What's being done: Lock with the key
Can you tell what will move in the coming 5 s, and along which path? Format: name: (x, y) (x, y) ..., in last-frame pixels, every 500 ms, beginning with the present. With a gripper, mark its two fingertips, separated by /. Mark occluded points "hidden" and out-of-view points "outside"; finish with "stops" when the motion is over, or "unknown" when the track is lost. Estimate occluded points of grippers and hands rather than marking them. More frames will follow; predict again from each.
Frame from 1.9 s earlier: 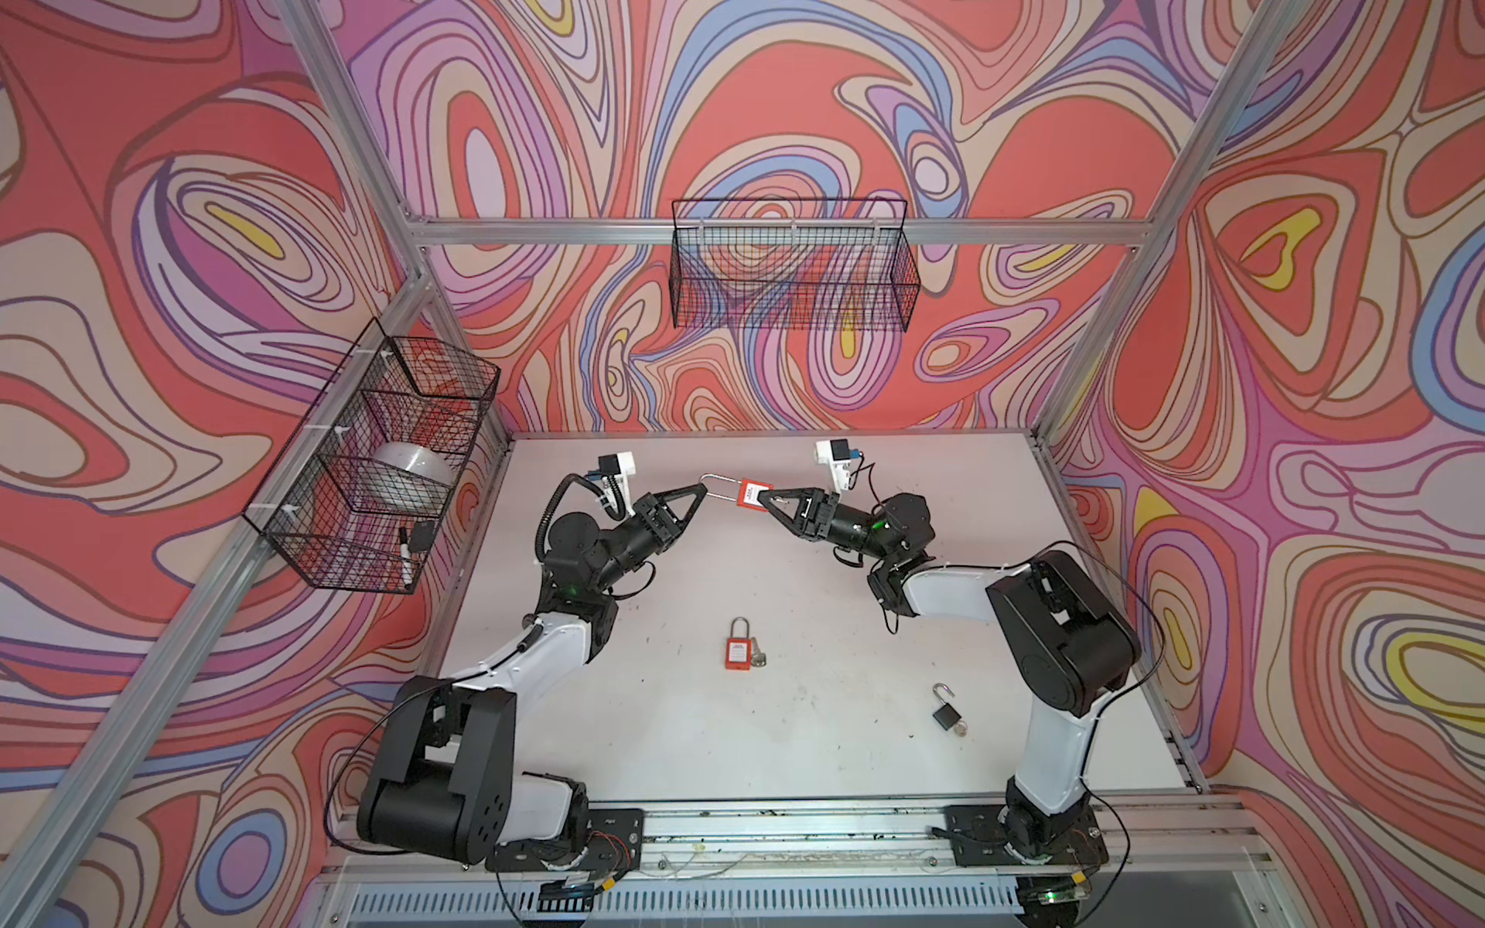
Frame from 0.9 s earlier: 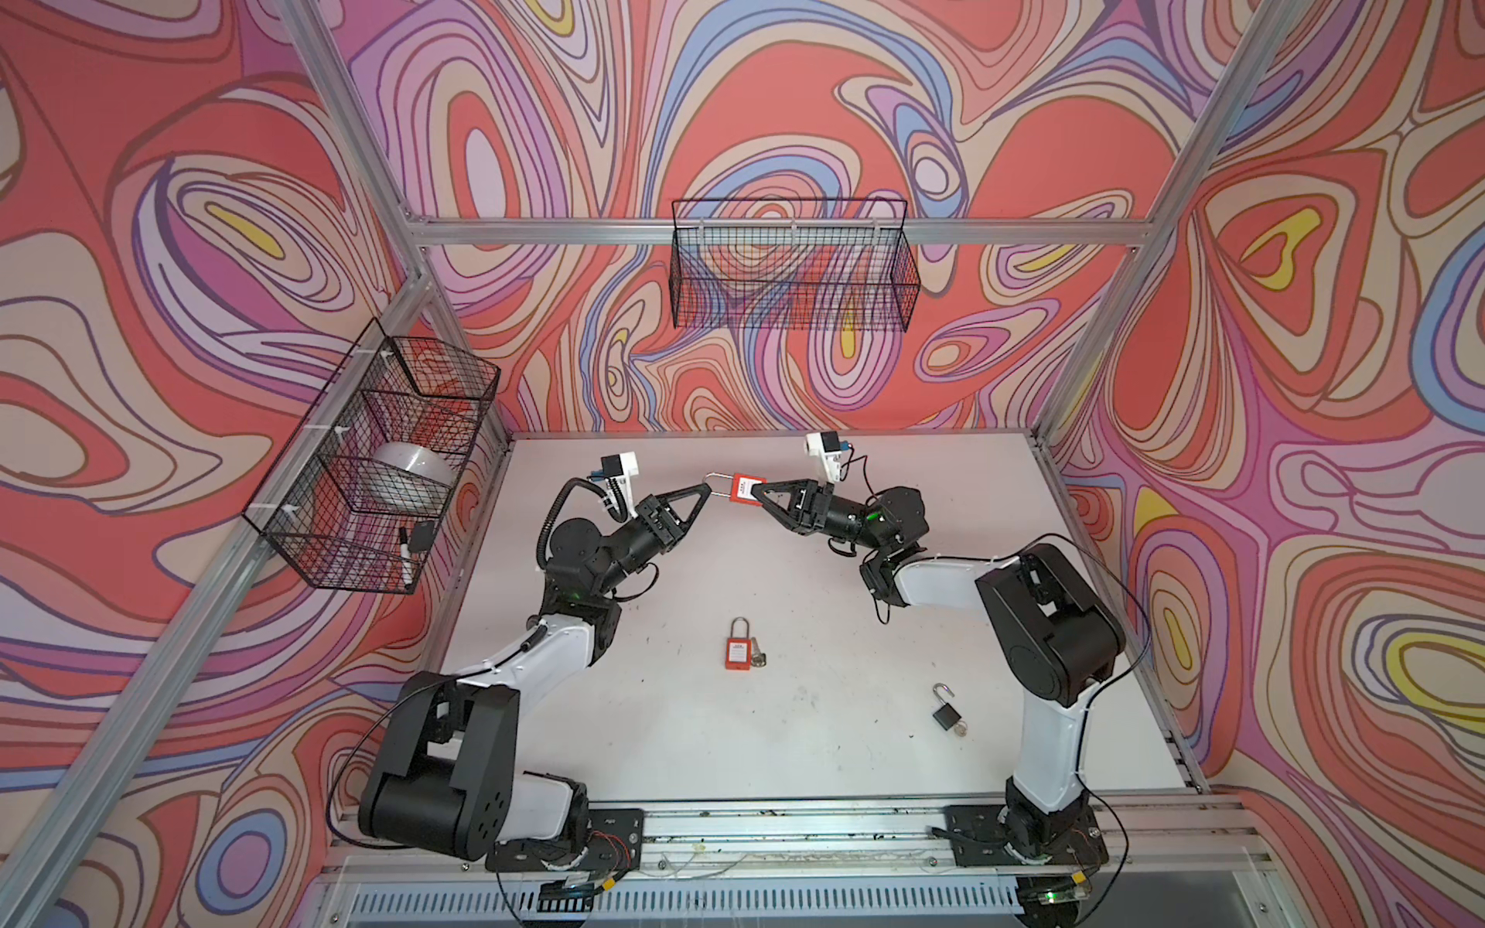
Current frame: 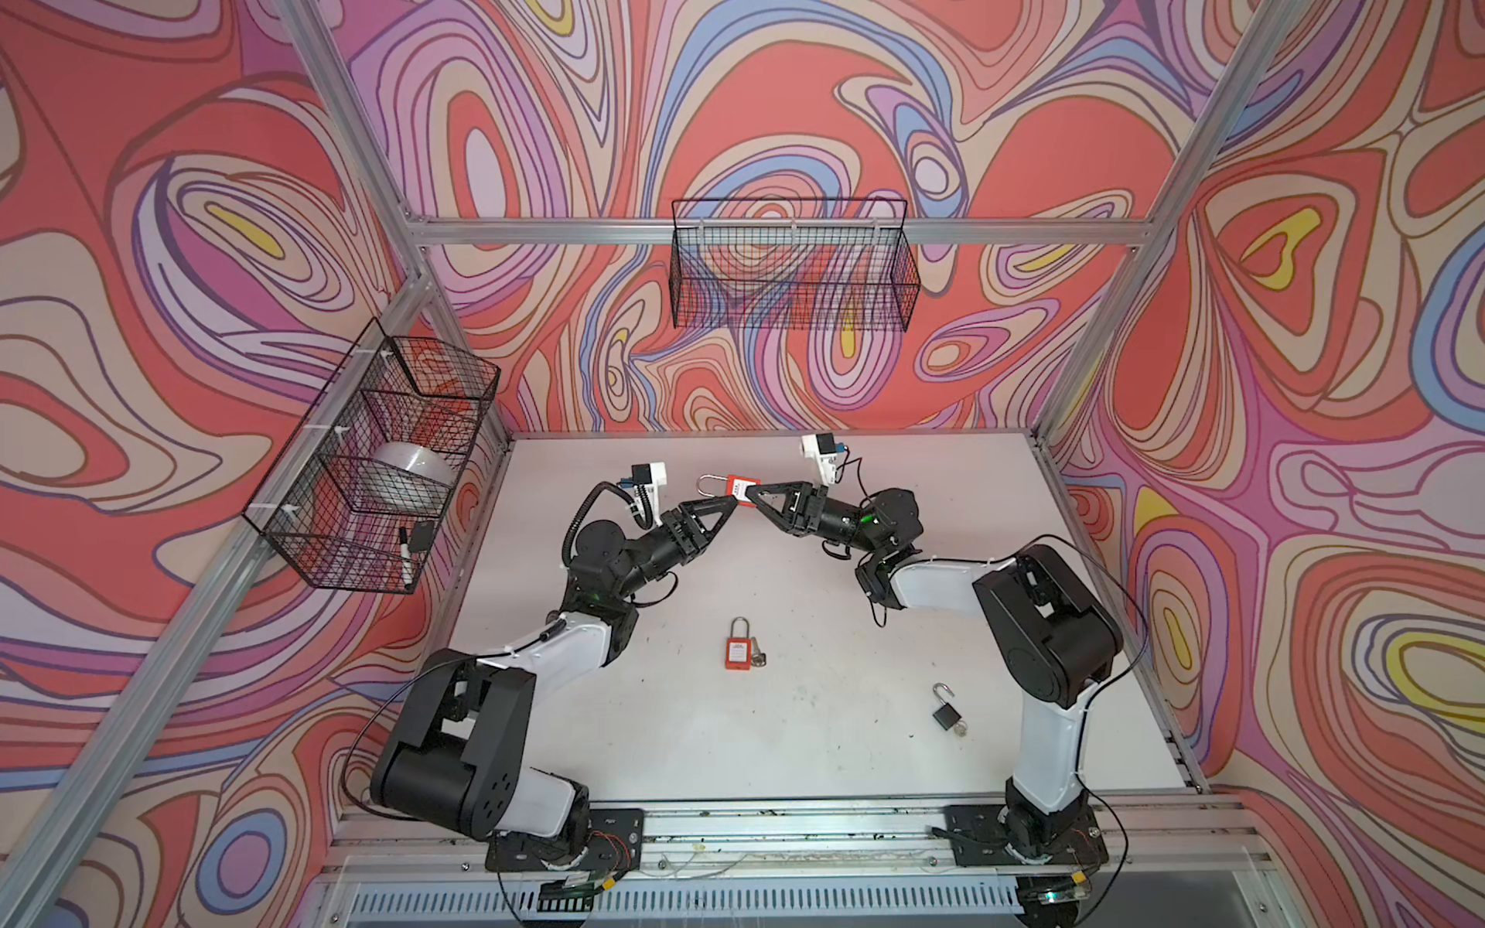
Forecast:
robot's right gripper: (747, 490)/(745, 492) (744, 498)/(743, 500) (758, 501)/(755, 507) (769, 502)/(767, 509) (765, 511)/(768, 516) (767, 516)/(770, 521) (773, 494)/(773, 500) (763, 506)/(771, 511) (766, 512)/(776, 512) (776, 499)/(779, 499) (768, 494)/(768, 495)

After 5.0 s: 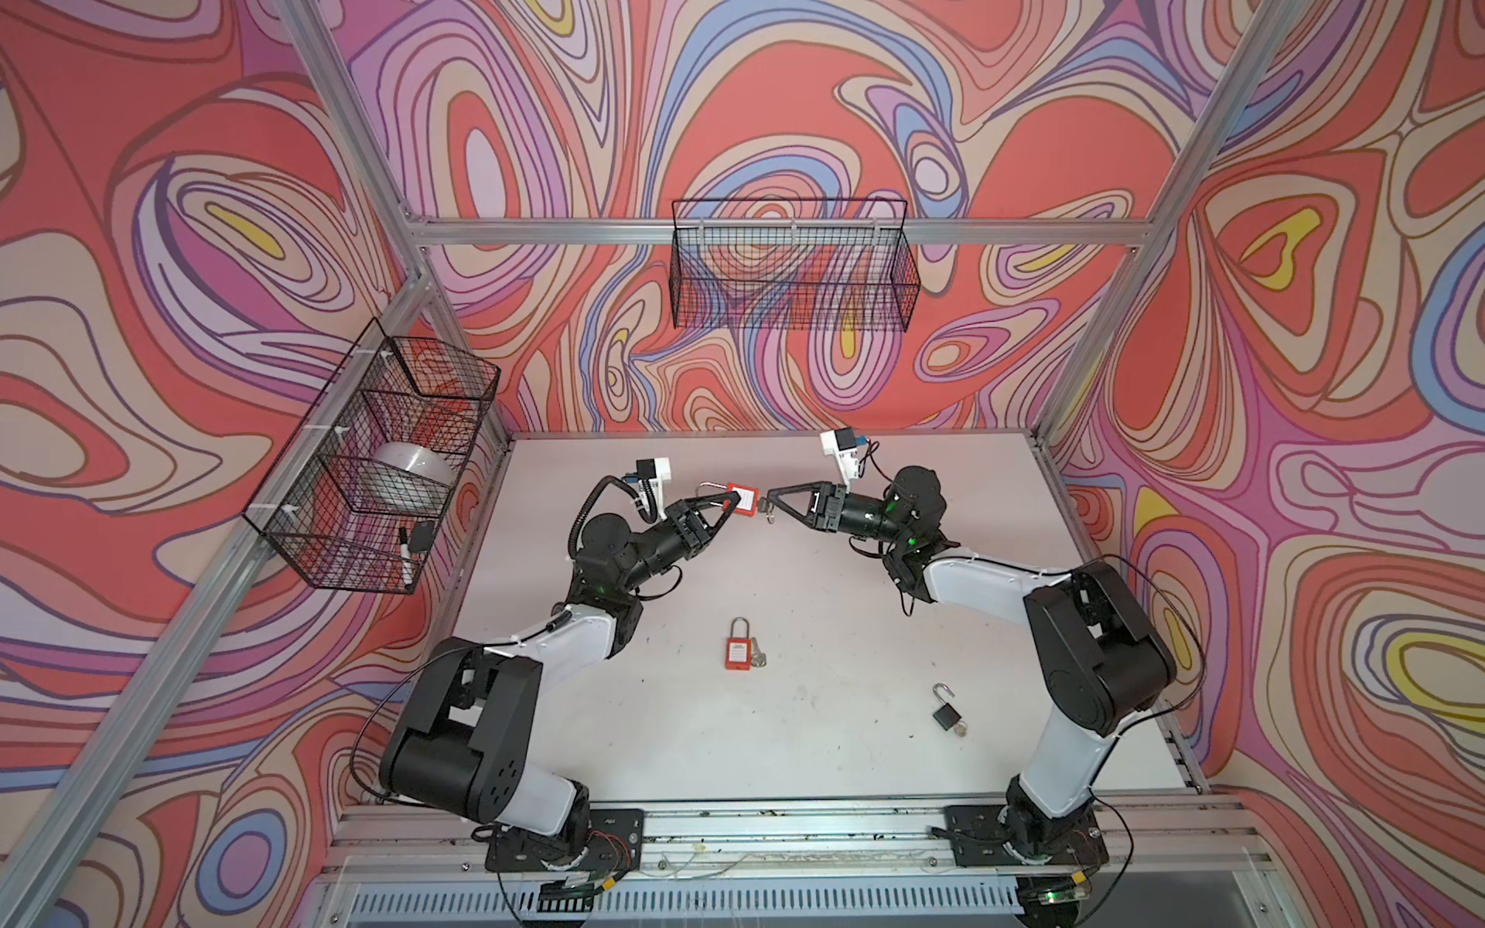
red padlock: (733, 496) (737, 498) (745, 506) (750, 508) (738, 495) (741, 515) (766, 586) (787, 645) stops
small silver key: (766, 508) (769, 509) (775, 515) (787, 525) (797, 526) (813, 541) (837, 578) (856, 608) (853, 612) stops
robot's left gripper: (737, 501)/(738, 498) (737, 500)/(739, 498) (746, 509)/(748, 506) (756, 517)/(757, 514) (737, 493)/(738, 490) (738, 505)/(741, 503) (782, 587)/(788, 586) (784, 647)/(791, 648) (784, 646)/(791, 647) (774, 643)/(792, 645) (769, 631)/(791, 634)
robot's right gripper: (768, 494)/(768, 495) (763, 500)/(763, 500) (776, 509)/(776, 509) (788, 518)/(788, 518) (806, 510)/(806, 510) (821, 523)/(821, 523) (859, 592)/(859, 592) (866, 607)/(866, 607) (864, 611)/(864, 611) stops

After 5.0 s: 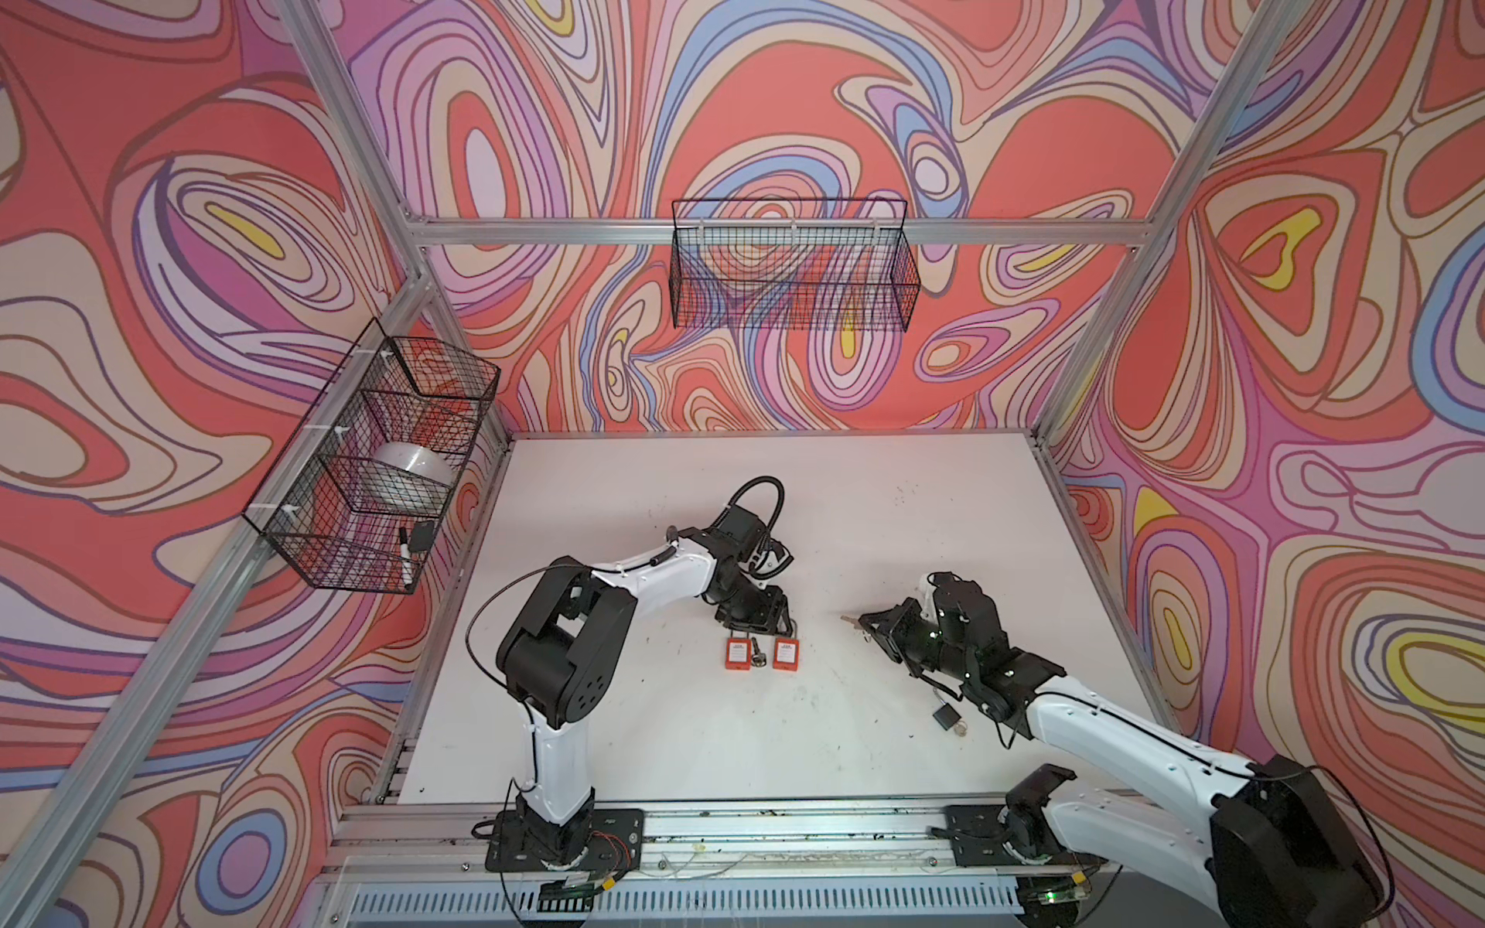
small silver key: (849, 619) (833, 633) (824, 650) (826, 652) (825, 653) (821, 657) (816, 660) stops
robot's right gripper: (862, 618)/(862, 619) (843, 633)/(843, 633) (830, 642)/(834, 650) (832, 627)/(849, 659) (820, 614)/(840, 644) (810, 621)/(830, 651) (800, 631)/(820, 662) (804, 623)/(827, 653) (896, 646)/(940, 687) (919, 675)/(967, 718) (909, 679)/(954, 723)

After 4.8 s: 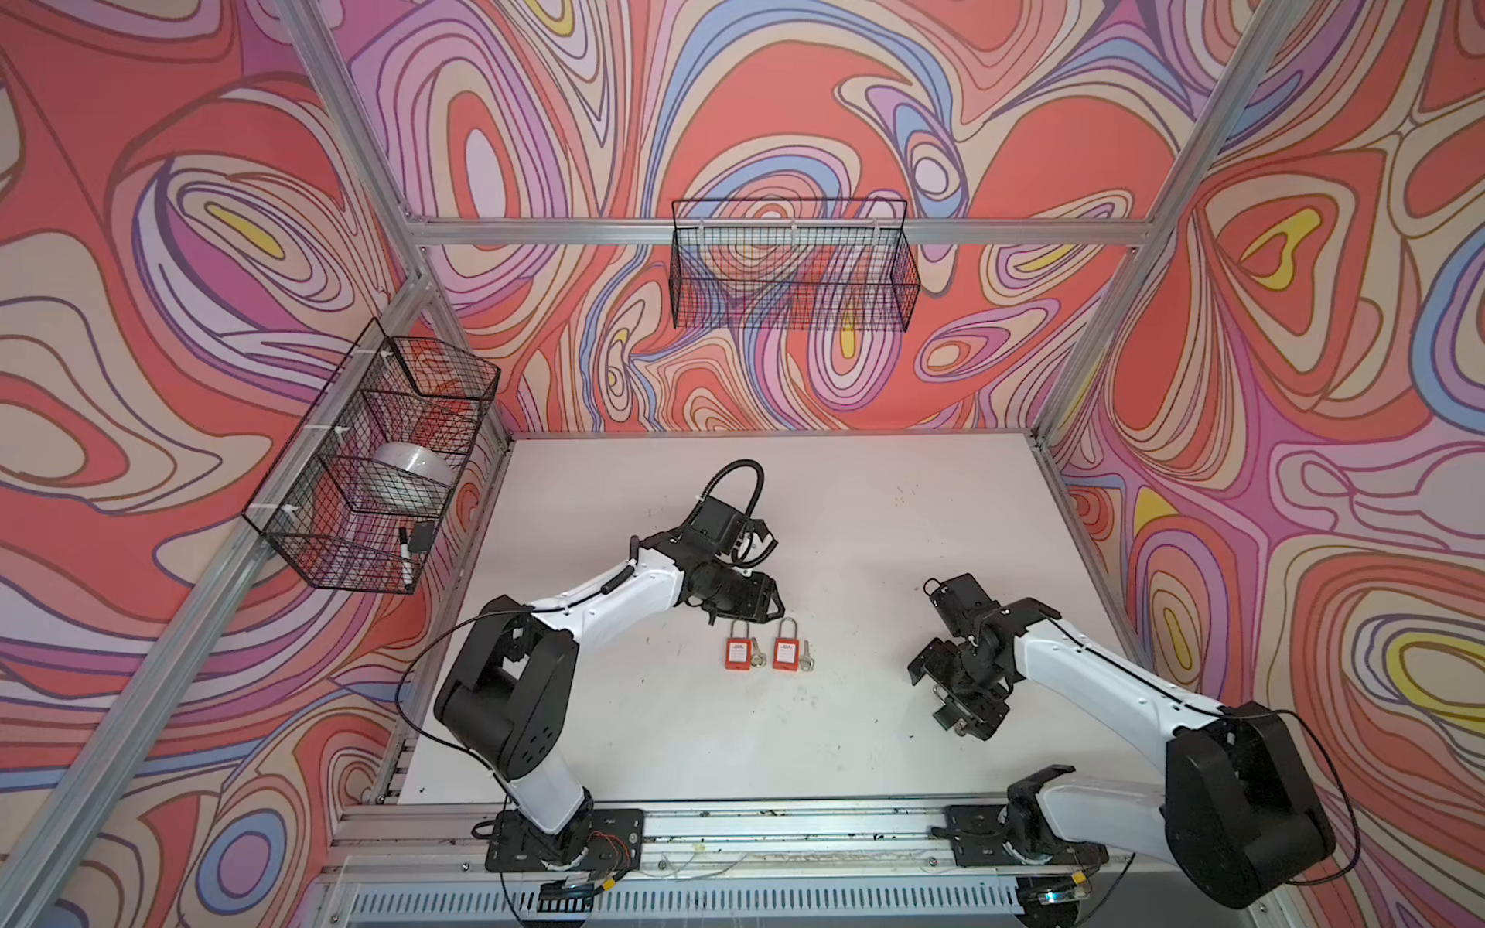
black padlock: (947, 710) (930, 697) (913, 685) (908, 682) (900, 682) (894, 682) (859, 646) (819, 606) (809, 598) (798, 593) (792, 588)
robot's left gripper: (760, 610)/(782, 613) (759, 610)/(782, 613) (761, 603)/(784, 606) (762, 601)/(785, 604) (762, 601)/(785, 604) (762, 601)/(785, 604) (783, 603)/(803, 602) (790, 596)/(808, 592) (787, 586)/(802, 582) stops
robot's right gripper: (917, 683)/(964, 727) (888, 662)/(926, 704) (885, 647)/(928, 676) (883, 662)/(924, 677) (872, 683)/(907, 688) (884, 688)/(903, 688) (853, 655)/(869, 653) (810, 603)/(822, 597) (801, 604)/(812, 595) (790, 598)/(800, 587) (787, 597)/(796, 583)

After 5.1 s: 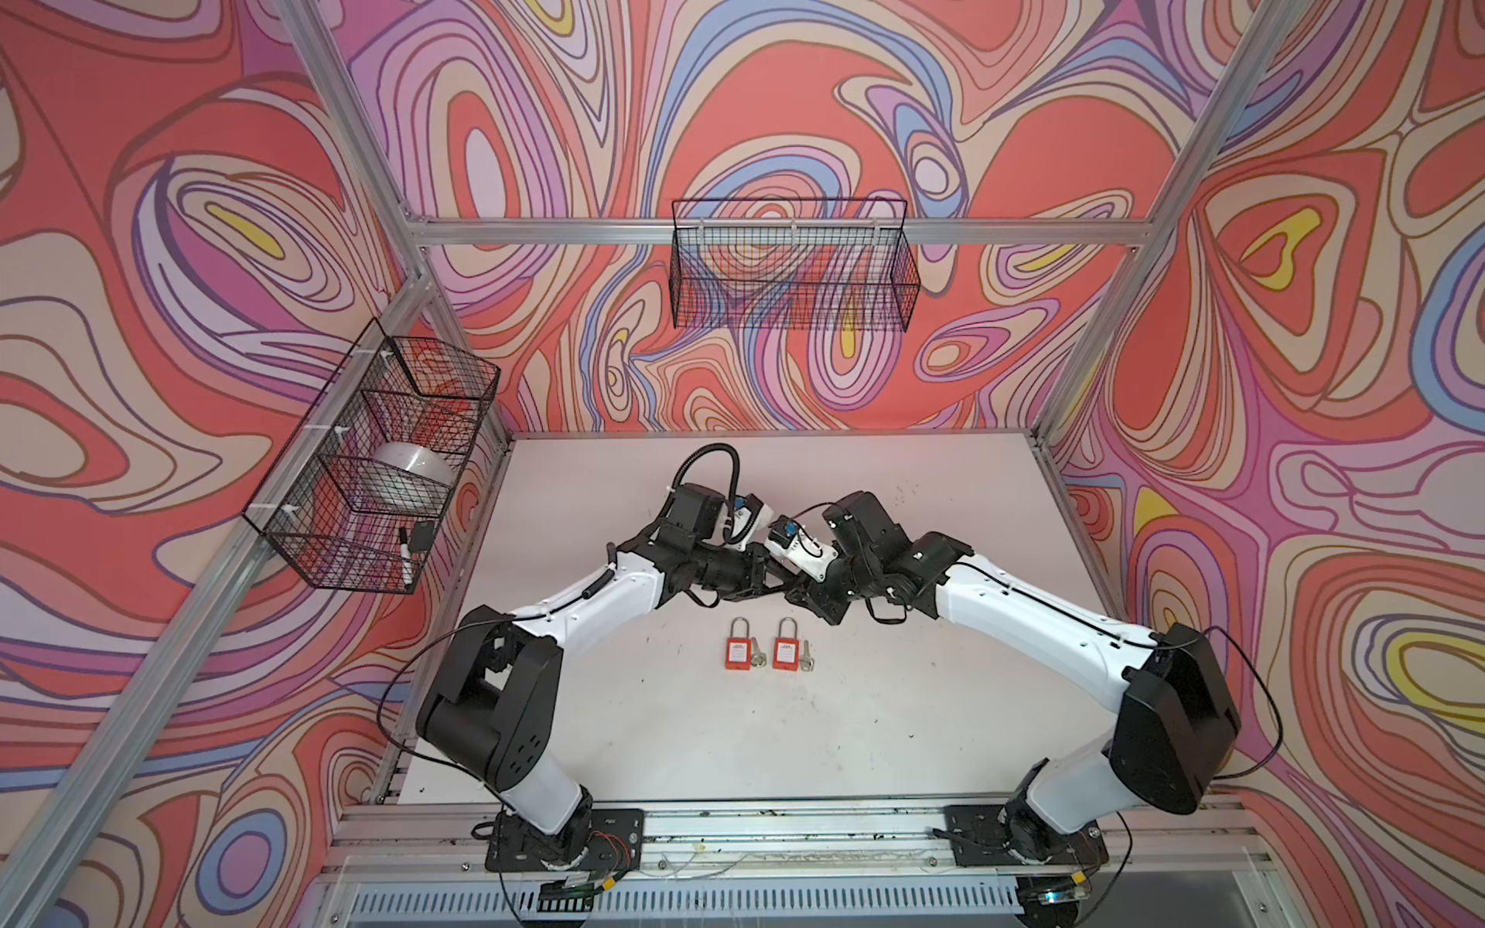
black padlock: (791, 587) (782, 569) (774, 548) (769, 513) (766, 492) (766, 492) (763, 492) (767, 497) (765, 510) stops
robot's left gripper: (795, 585)/(796, 585) (794, 576)/(796, 575) (774, 546)/(776, 544) (766, 502)/(767, 501) (768, 494)/(769, 492) (768, 496)/(769, 494) (766, 496)/(768, 492) (739, 496)/(744, 488) stops
robot's right gripper: (788, 597)/(797, 583) (785, 596)/(801, 569) (827, 538)/(853, 524) (809, 505)/(819, 511) (777, 509)/(780, 516) (774, 497)/(774, 501) (772, 496)/(772, 497) (777, 495)/(777, 497) (773, 519)/(774, 520) stops

